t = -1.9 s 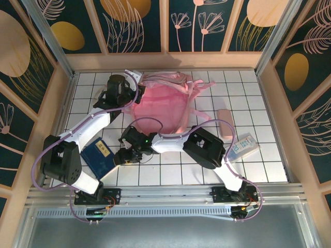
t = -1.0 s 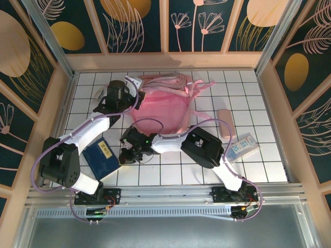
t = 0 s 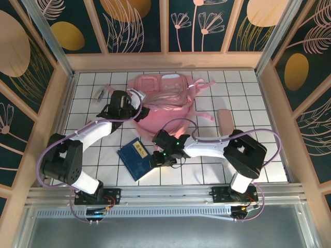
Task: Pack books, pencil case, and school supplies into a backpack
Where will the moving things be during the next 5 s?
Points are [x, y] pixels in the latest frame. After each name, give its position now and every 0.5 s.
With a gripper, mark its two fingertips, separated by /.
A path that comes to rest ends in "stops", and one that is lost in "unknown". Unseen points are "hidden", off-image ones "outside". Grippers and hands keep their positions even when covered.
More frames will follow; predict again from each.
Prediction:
dark blue book: [137, 159] [137, 159] [137, 159] [136, 159] [135, 160] [136, 159] [140, 155] [144, 152] [143, 152] [140, 151] [144, 141]
robot's left gripper: [143, 104]/[149, 108] [130, 123]/[140, 121] [123, 157]/[131, 152] [120, 165]/[127, 159] [122, 164]/[125, 161] [123, 161]/[127, 158] [132, 151]/[134, 149] [141, 150]/[144, 147] [138, 150]/[143, 147] [133, 150]/[134, 150] [139, 137]/[140, 136]
robot's right gripper: [153, 165]/[159, 164] [151, 167]/[154, 167] [149, 161]/[158, 159] [147, 158]/[152, 157] [147, 160]/[147, 160] [148, 160]/[148, 160] [149, 160]/[149, 160] [146, 160]/[146, 160] [146, 160]/[146, 160] [146, 159]/[146, 159] [146, 150]/[153, 148]

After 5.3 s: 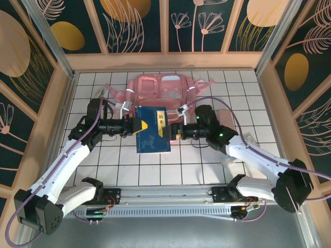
dark blue book: [153, 130] [156, 126] [160, 121] [183, 111] [223, 111] [222, 113] [215, 114] [200, 114] [185, 114] [171, 110] [162, 104]
pink backpack: [161, 109] [161, 109] [161, 109] [161, 109] [161, 109] [161, 109] [162, 109] [165, 110] [167, 111] [169, 112] [171, 112]
robot's left gripper: [147, 127]/[147, 127] [150, 124]/[150, 123] [150, 120]/[150, 120] [148, 109]/[154, 117] [170, 120]/[173, 132] [176, 127]/[177, 133] [176, 128]/[176, 128] [181, 110]/[181, 110] [181, 85]/[181, 85] [185, 74]/[185, 74] [184, 79]/[184, 79]
robot's right gripper: [160, 133]/[168, 130] [165, 130]/[165, 128] [159, 128]/[159, 128] [190, 111]/[190, 111] [221, 114]/[222, 115] [221, 116]/[222, 117] [218, 118]/[219, 119] [207, 128]/[208, 129] [183, 132]/[184, 133] [168, 106]/[169, 107] [161, 109]/[162, 109]

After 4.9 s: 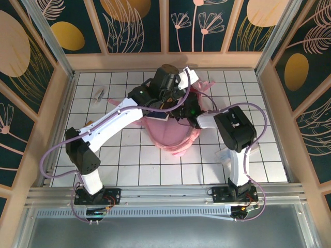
robot's left gripper: [184, 78]/[184, 78] [183, 81]/[183, 81] [182, 80]/[183, 80] [183, 81]/[183, 81] [183, 82]/[183, 82] [182, 84]/[182, 84] [182, 85]/[182, 86] [181, 97]/[181, 97] [161, 96]/[170, 107] [119, 116]/[126, 115] [127, 119]/[133, 119]
robot's right gripper: [162, 107]/[162, 108] [162, 109]/[164, 110] [171, 112]/[179, 114] [158, 128]/[166, 120] [170, 122]/[180, 113] [183, 110]/[196, 106] [177, 123]/[190, 117] [202, 123]/[217, 124] [204, 111]/[217, 112] [152, 108]/[160, 106] [170, 134]/[177, 124]

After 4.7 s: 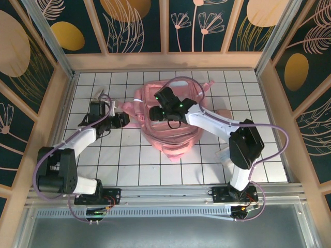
pink backpack: [171, 116] [171, 116] [171, 116] [170, 116] [170, 115] [171, 116] [173, 119] [175, 119] stops
robot's left gripper: [122, 118]/[129, 117] [129, 121]/[134, 121] [129, 121]/[134, 124] [130, 122]/[135, 127] [132, 120]/[136, 124] [136, 118]/[138, 121] [142, 115]/[145, 121] [143, 125]/[149, 132] [135, 130]/[143, 134] [138, 131]/[147, 135] [147, 130]/[147, 130]
robot's right gripper: [153, 114]/[162, 113] [178, 136]/[180, 124] [177, 129]/[176, 119] [176, 130]/[175, 123] [176, 118]/[176, 118] [176, 117]/[176, 117] [182, 113]/[182, 113] [186, 114]/[186, 114] stops

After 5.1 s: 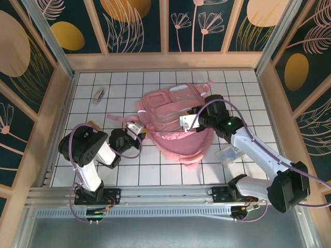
pink backpack: [177, 121] [174, 119] [173, 119] [174, 120] [173, 120] [171, 119] [166, 118] stops
robot's left gripper: [146, 131]/[147, 131] [147, 132]/[147, 132] [137, 130]/[146, 135] [144, 131]/[147, 133] [143, 132]/[143, 132] [144, 136]/[144, 136] [149, 141]/[149, 141] [139, 130]/[146, 135] [124, 126]/[136, 122] [124, 132]/[131, 128] [126, 132]/[133, 128]
robot's right gripper: [187, 115]/[187, 115] [182, 118]/[182, 118] [183, 116]/[183, 116] [183, 117]/[183, 117] [183, 117]/[183, 117] [182, 115]/[182, 115] [178, 119]/[177, 111] [176, 113]/[178, 101] [174, 104]/[188, 107] [140, 143]/[146, 145] [127, 143]/[133, 145]

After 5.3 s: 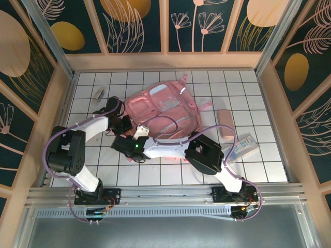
pink backpack: [163, 118] [163, 118] [163, 118] [163, 118] [163, 118] [160, 117] [157, 115] [154, 115] stops
robot's left gripper: [131, 128]/[131, 128] [132, 126]/[132, 126] [133, 126]/[133, 126] [133, 128]/[133, 128] [132, 130]/[132, 130] [129, 128]/[129, 128] [121, 119]/[121, 119] [117, 117]/[122, 114] [121, 138]/[127, 133] [125, 137]/[129, 131] [127, 136]/[131, 130]
robot's right gripper: [131, 139]/[137, 141] [137, 137]/[143, 139] [136, 136]/[142, 138] [142, 138]/[142, 138] [144, 140]/[144, 140] [146, 143]/[146, 143] [167, 155]/[167, 155] [141, 145]/[149, 145] [131, 143]/[138, 145] [137, 143]/[143, 144] [135, 144]/[141, 145]

